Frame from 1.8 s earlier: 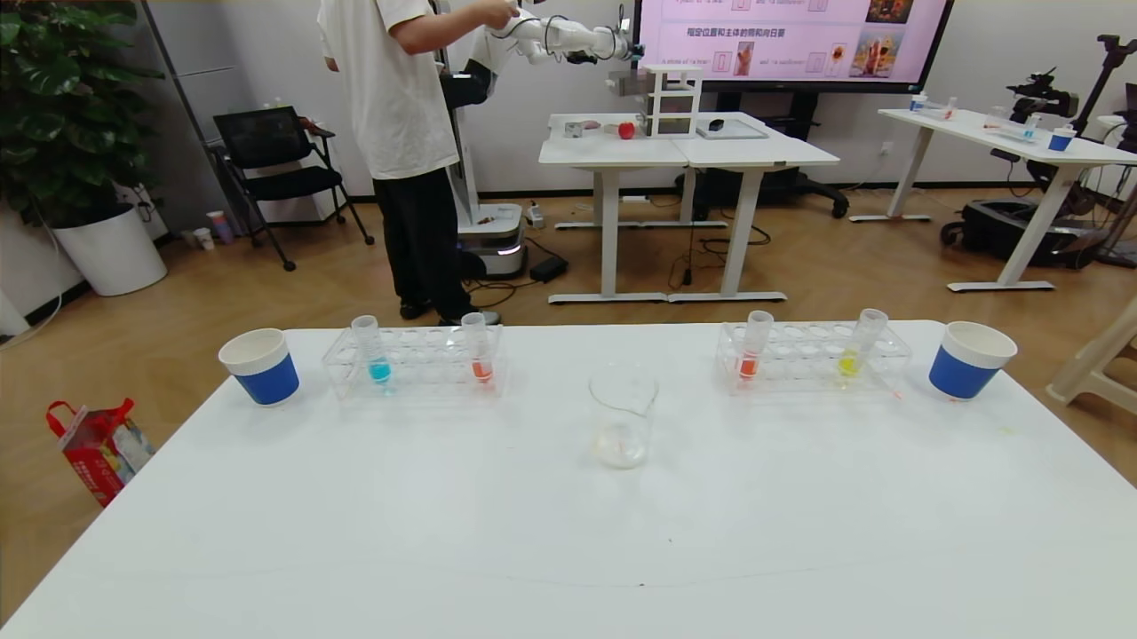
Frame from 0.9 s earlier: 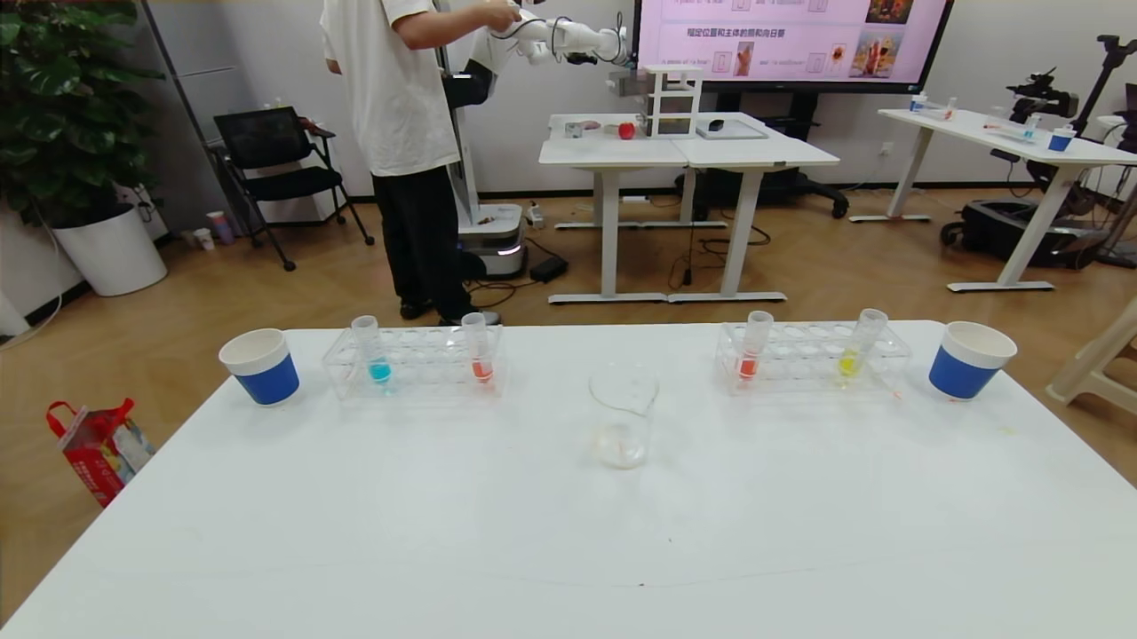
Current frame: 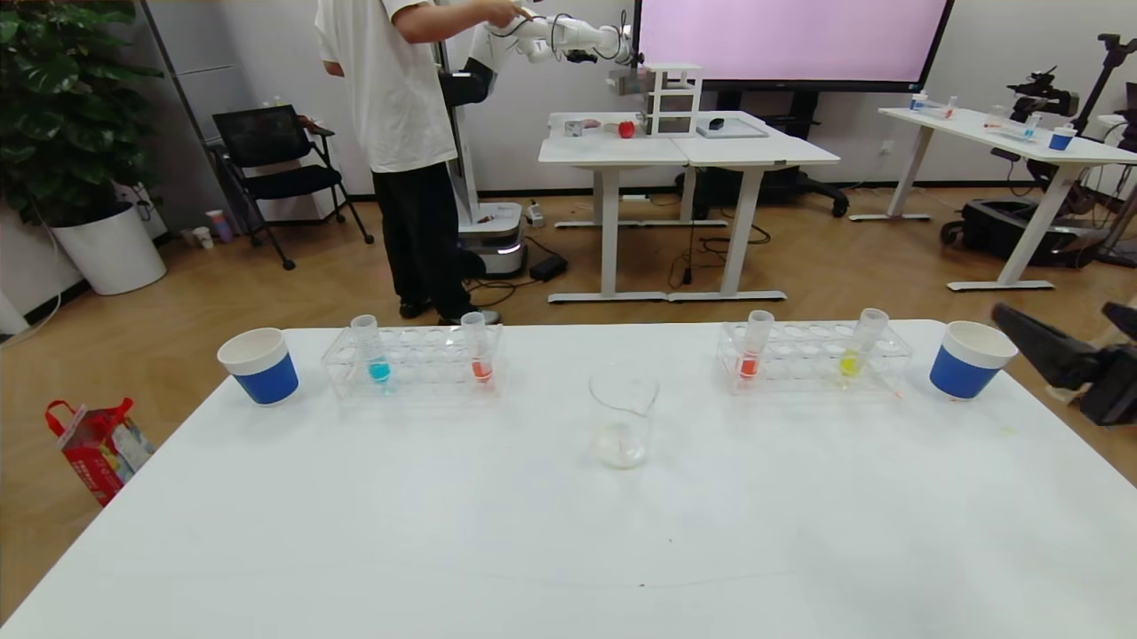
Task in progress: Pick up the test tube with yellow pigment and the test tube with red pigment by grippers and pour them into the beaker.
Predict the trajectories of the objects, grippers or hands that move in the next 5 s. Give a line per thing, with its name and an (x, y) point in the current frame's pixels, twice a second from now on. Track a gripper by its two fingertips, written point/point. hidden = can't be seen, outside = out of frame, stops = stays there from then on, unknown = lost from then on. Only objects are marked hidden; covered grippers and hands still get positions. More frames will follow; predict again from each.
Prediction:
test tube with yellow pigment: (860, 348) (860, 348) (860, 348) (860, 348) (862, 344) (866, 332) (861, 289) (802, 255) (732, 281) (662, 307) (640, 323)
right gripper: (993, 307)/(1105, 305) (892, 316)/(984, 316) (844, 316)/(920, 316) (825, 316)/(895, 312) (839, 315)/(888, 313) (851, 307)/(886, 306) (842, 267)/(880, 263) (780, 238)/(819, 226) (710, 276)/(738, 255) (639, 314)/(658, 284) (616, 341)/(624, 307)

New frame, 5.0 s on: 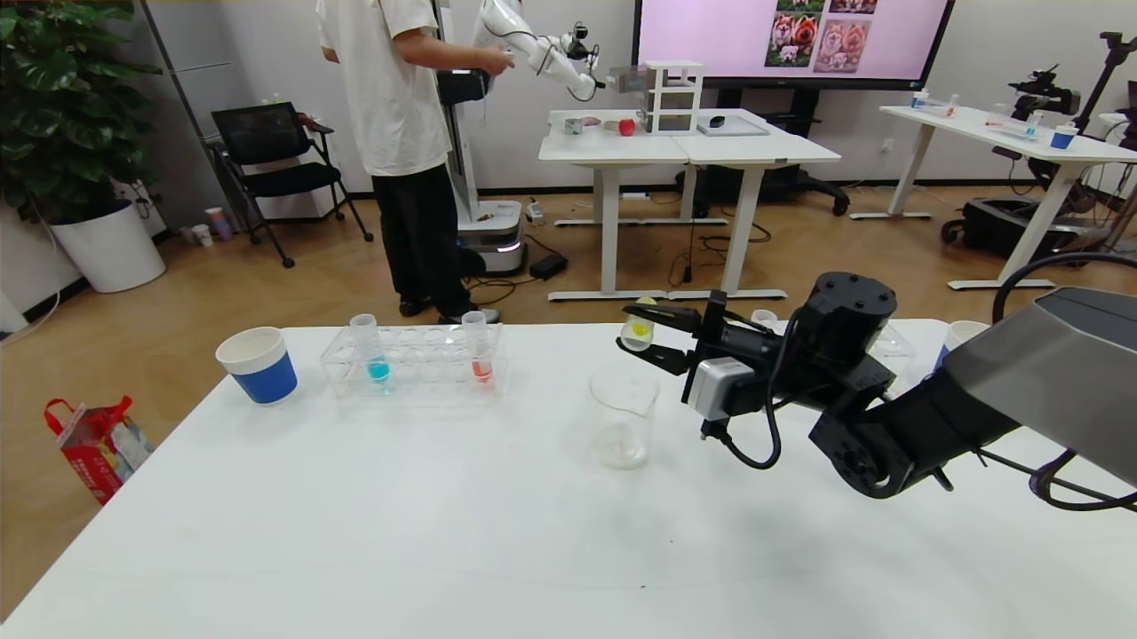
test tube with yellow pigment: (640, 323) (648, 316) (645, 316) (643, 315) (641, 315) (640, 314) (676, 286) (740, 272) (789, 291) (927, 261) (1029, 264)
right gripper: (616, 341)/(624, 307) (625, 334)/(630, 302) (624, 335)/(627, 307) (622, 336)/(625, 310) (620, 337)/(622, 312) (619, 337)/(621, 313) (652, 298)/(664, 264) (716, 262)/(749, 240) (766, 263)/(810, 259) (904, 233)/(948, 227) (1009, 233)/(1050, 231)

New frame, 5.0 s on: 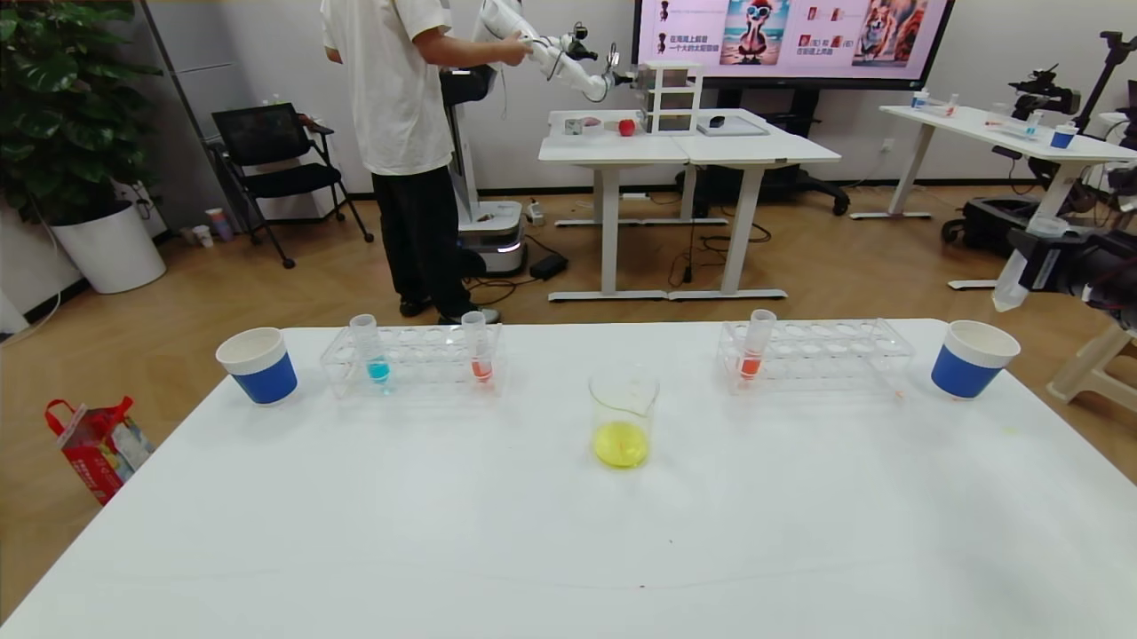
test tube with yellow pigment: (1029, 264) (1013, 304) (990, 332) (981, 359) stops
right gripper: (1009, 233)/(1050, 231) (999, 274)/(1038, 275) (975, 300)/(1018, 300) (943, 295)/(1028, 298) (879, 246)/(967, 239) outside outside outside outside outside outside

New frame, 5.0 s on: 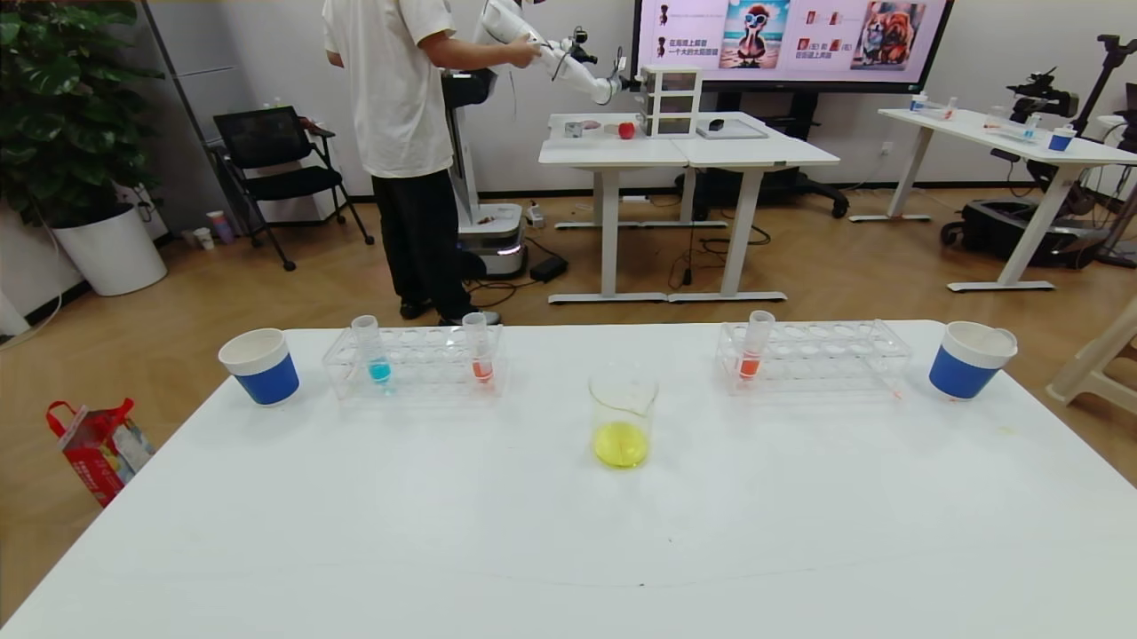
test tube with red pigment: (478, 351) (478, 351) (478, 351) (478, 351) (478, 351) (478, 351) (478, 351) (478, 351) (480, 350) (482, 334) (483, 306)
left gripper: outside outside outside outside (295, 318)/(398, 314) (357, 326)/(453, 324) (437, 332)/(522, 332) (441, 325)/(523, 325) (450, 323)/(507, 322) (462, 308)/(495, 306) (463, 282)/(496, 280)

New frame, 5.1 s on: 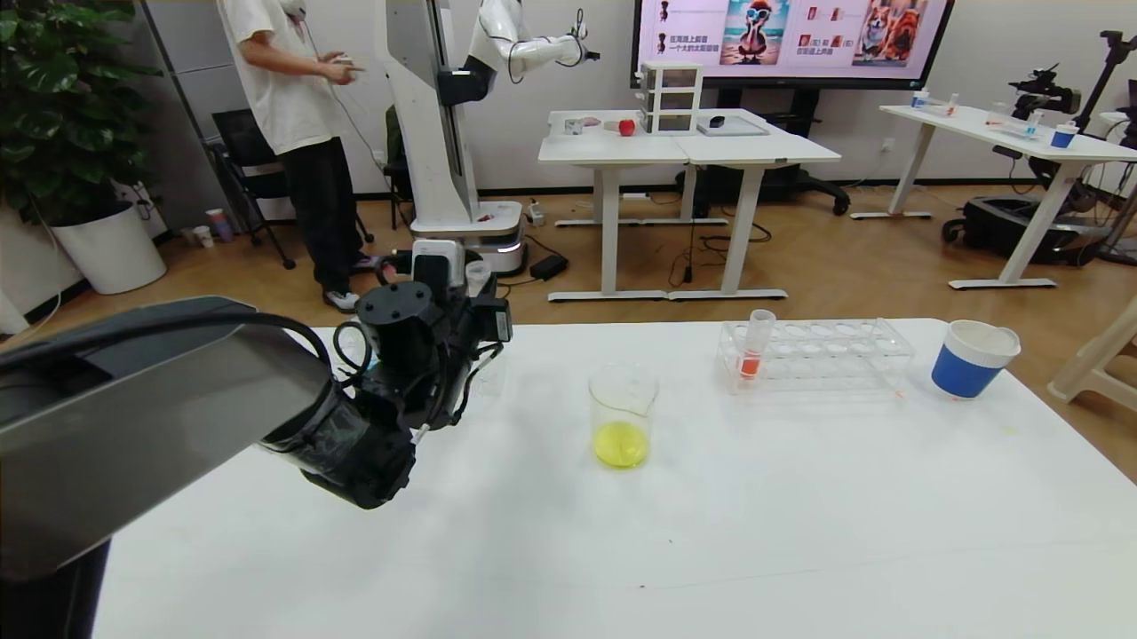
test tube with red pigment: (481, 302) (535, 286) (588, 316) (598, 326) (585, 309) (591, 322) (593, 322) (595, 320) (596, 318) (592, 313) (577, 306)
left gripper: (462, 277)/(496, 275) (524, 256)/(560, 264) (585, 286)/(611, 305) (613, 299)/(631, 327) (602, 293)/(611, 325) (606, 309)/(608, 343) (609, 313)/(609, 344) (612, 316)/(611, 344) (614, 317)/(612, 344) (612, 316)/(608, 342) (594, 307)/(591, 328)

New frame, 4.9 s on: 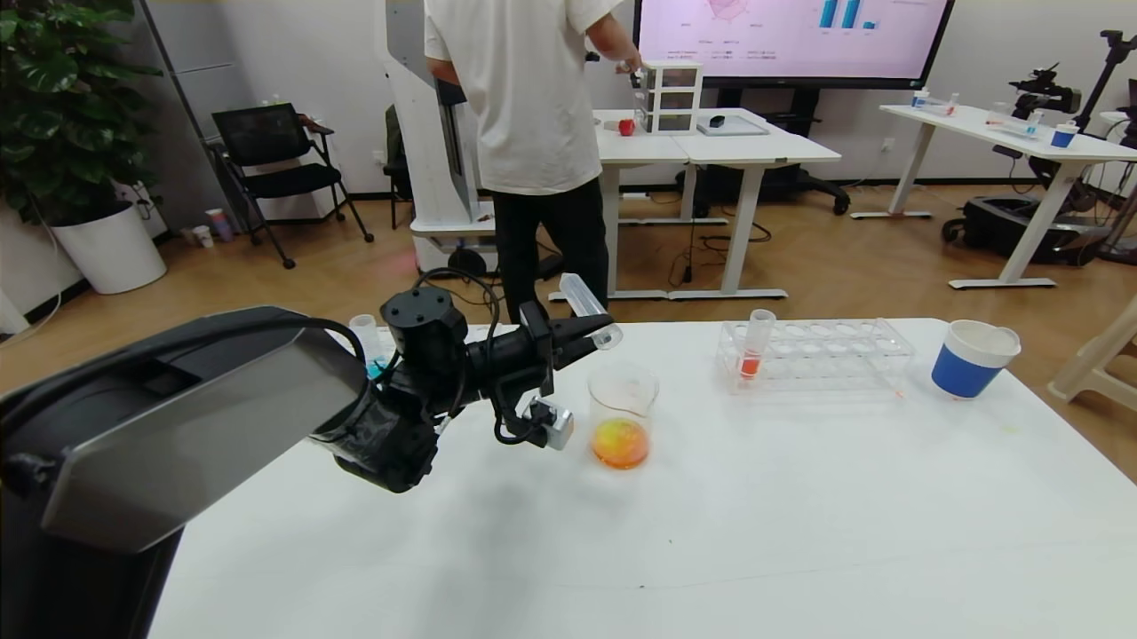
test tube with red pigment: (592, 312) (535, 288) (479, 264) (416, 241) (266, 234) (209, 262) (237, 314) (246, 334) (254, 346) (263, 357) (263, 357)
left gripper: (613, 318)/(606, 341) (540, 277)/(549, 292) (468, 237)/(493, 244) (390, 199)/(430, 199) (236, 202)/(276, 195) (182, 233)/(220, 224) (208, 287)/(243, 280) (216, 309)/(250, 302) (220, 290)/(280, 282) (231, 262)/(322, 253) (295, 229)/(389, 224)

